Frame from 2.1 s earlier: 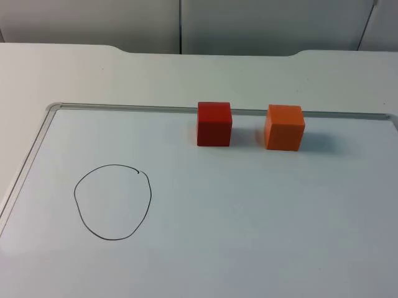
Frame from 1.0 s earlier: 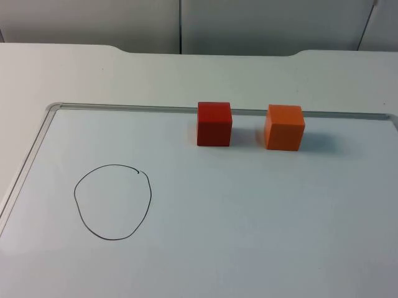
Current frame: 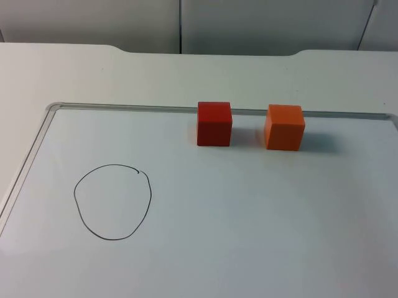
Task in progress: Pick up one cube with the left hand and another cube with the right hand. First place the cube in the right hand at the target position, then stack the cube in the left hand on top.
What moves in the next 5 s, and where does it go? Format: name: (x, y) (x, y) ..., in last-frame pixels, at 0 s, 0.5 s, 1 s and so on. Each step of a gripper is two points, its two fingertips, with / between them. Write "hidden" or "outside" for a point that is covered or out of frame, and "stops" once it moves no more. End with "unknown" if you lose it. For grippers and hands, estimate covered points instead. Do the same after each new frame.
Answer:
right gripper: outside (322, 29)/(388, 33) (286, 80)/(361, 87) (263, 100)/(332, 110) (252, 118)/(317, 126) (258, 128)/(314, 134) outside outside outside outside outside

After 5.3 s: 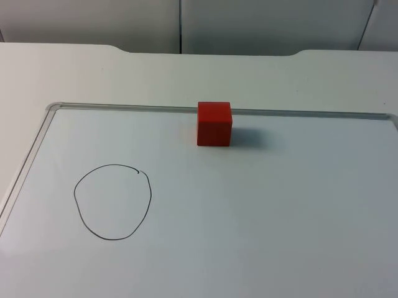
left gripper: outside outside outside outside outside outside outside outside (185, 116)/(251, 121) (185, 129)/(248, 131) (195, 128)/(238, 131)

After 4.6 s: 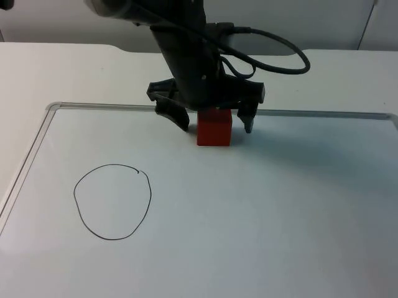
orange cube: hidden hidden hidden hidden hidden hidden (197, 8) (147, 89) (133, 141) (126, 165) (119, 165)
red cube: (215, 124) (216, 125) (218, 58) hidden hidden hidden hidden hidden hidden hidden hidden
left gripper: (186, 130)/(248, 132) (197, 128)/(236, 130) (193, 59)/(239, 66) outside outside outside outside outside outside outside outside
right gripper: outside outside outside outside outside outside (183, 6)/(216, 0) (132, 97)/(165, 76) (119, 154)/(151, 129) (111, 179)/(143, 154) (104, 178)/(136, 153)

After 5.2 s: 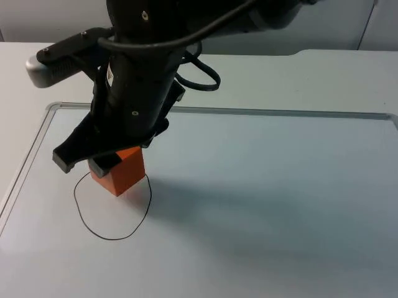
orange cube: (116, 164) (116, 173) (116, 182) (116, 189) (116, 189) (116, 189) stops
right gripper: (101, 177)/(133, 152) (101, 186)/(133, 161) (101, 195)/(133, 170) (101, 202)/(132, 177) (101, 202)/(132, 177) (100, 203)/(132, 177) (99, 203)/(131, 178) (95, 206)/(136, 172) (74, 161)/(140, 115) (53, 87)/(136, 41) outside

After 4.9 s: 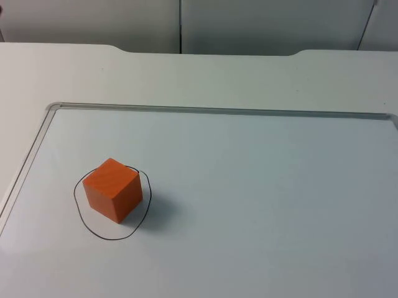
red cube: hidden (40, 68) (81, 105) (101, 131) (108, 148) (110, 153) (113, 162) (114, 169) stops
left gripper: outside (29, 56)/(55, 82) (64, 96)/(101, 120) (84, 123)/(121, 147) (92, 140)/(127, 165) (94, 145)/(130, 171) (96, 155)/(131, 181) (98, 163)/(133, 189) (98, 163)/(133, 189) (98, 163)/(133, 189) (94, 162)/(134, 190)

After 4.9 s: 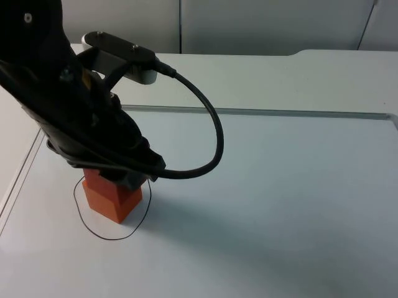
left gripper: (98, 163)/(133, 189) (77, 155)/(140, 195) (67, 112)/(133, 153) outside outside outside outside outside outside outside outside

